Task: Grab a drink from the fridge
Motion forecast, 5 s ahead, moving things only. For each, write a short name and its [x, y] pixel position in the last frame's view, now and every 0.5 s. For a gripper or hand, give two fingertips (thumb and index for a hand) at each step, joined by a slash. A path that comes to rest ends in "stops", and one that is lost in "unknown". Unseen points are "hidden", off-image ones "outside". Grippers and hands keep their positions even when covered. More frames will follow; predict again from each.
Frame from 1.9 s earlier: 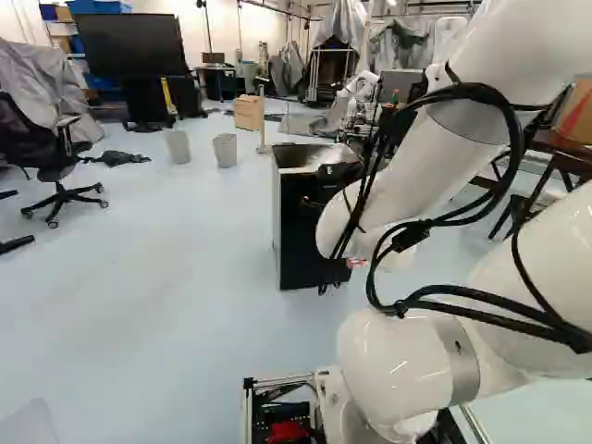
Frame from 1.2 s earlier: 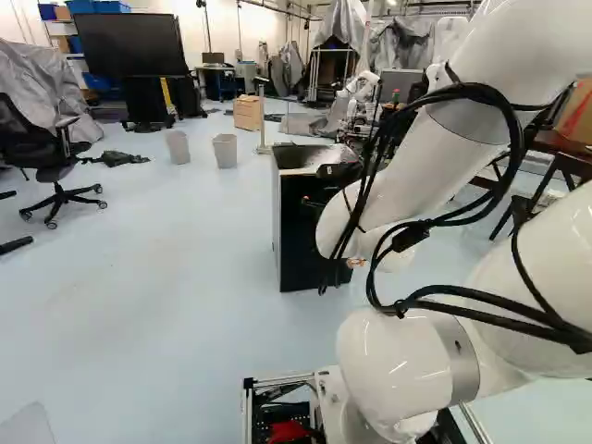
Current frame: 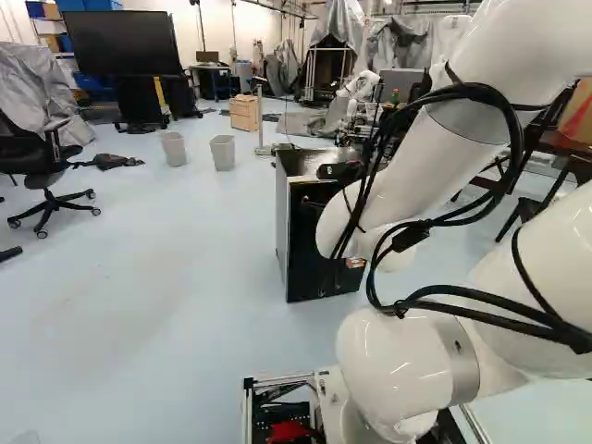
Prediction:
black mini fridge door: [333, 239] [339, 242] [345, 244] stops
robot's right gripper: [306, 199]/[346, 198] [306, 199]/[346, 198] [306, 199]/[346, 198] [306, 199]/[346, 198] [306, 199]/[347, 198] [298, 194]/[337, 193] [291, 188]/[331, 190] [288, 183]/[328, 188] [287, 181]/[326, 189] [286, 187]/[324, 198] [288, 196]/[324, 209]

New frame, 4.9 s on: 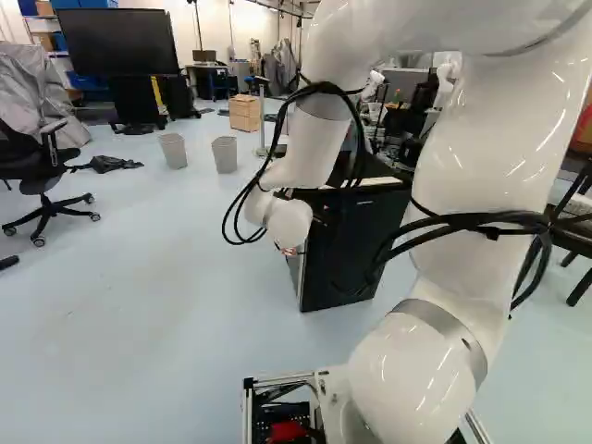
human hand: outside outside outside outside [531, 140]/[526, 147] [555, 134]/[551, 142] [579, 129]/[576, 138] outside outside outside outside
robot's right gripper: [288, 196]/[324, 208] [291, 196]/[325, 212] [293, 196]/[325, 215] [295, 194]/[324, 215] [296, 193]/[325, 215] [299, 193]/[328, 215] [301, 199]/[329, 219] [305, 199]/[332, 220] [306, 200]/[334, 220] [306, 201]/[335, 218] [311, 200]/[339, 218]

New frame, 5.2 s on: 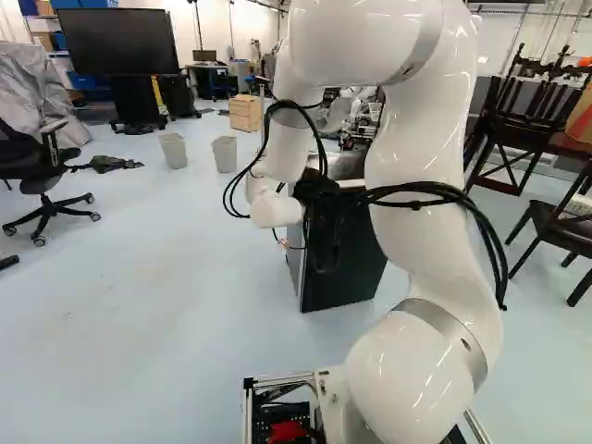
robot's right gripper: [311, 202]/[340, 220] [312, 210]/[344, 227] [303, 209]/[336, 226] [297, 205]/[330, 221] [298, 201]/[329, 217] [302, 198]/[332, 215] [306, 197]/[335, 215] [306, 195]/[335, 214] [307, 194]/[335, 213] [311, 195]/[339, 214] [314, 196]/[341, 216]

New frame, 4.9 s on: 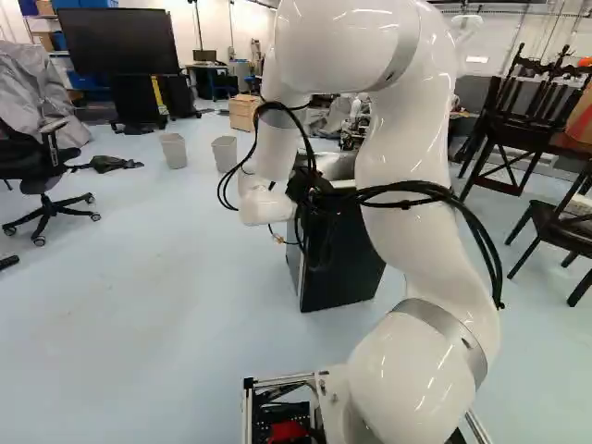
black mini fridge door: [349, 246] [351, 253] [355, 260] [360, 265] [365, 271] [370, 275] [378, 279] [390, 283] [405, 286] [418, 287] [429, 285]
robot's right gripper: [313, 195]/[341, 215] [316, 200]/[345, 221] [321, 208]/[351, 229] [328, 216]/[361, 238] [340, 224]/[375, 248] [354, 231]/[392, 256] [372, 236]/[413, 263] [394, 241]/[436, 272] [418, 245]/[457, 282] [439, 247]/[472, 288] [460, 247]/[484, 289]

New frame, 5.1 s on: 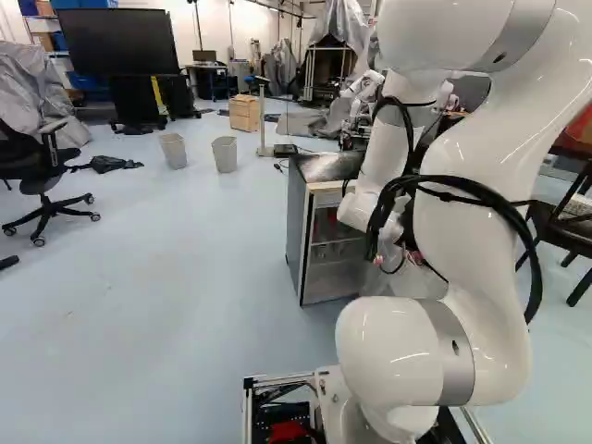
robot's right gripper: [464, 247]/[486, 289] [485, 247]/[498, 289] [492, 249]/[506, 292] [473, 240]/[506, 280] [440, 229]/[485, 261] [397, 213]/[442, 234] [367, 198]/[407, 210] [346, 196]/[383, 202] [342, 204]/[378, 209] [342, 209]/[378, 213] [341, 215]/[375, 222]

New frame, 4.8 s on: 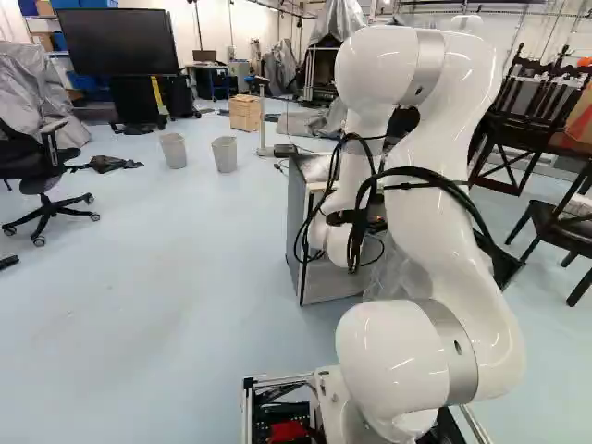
robot's right gripper: [342, 213]/[377, 218] [340, 218]/[374, 228] [339, 226]/[372, 235] [336, 230]/[368, 238] [334, 234]/[365, 242] stops

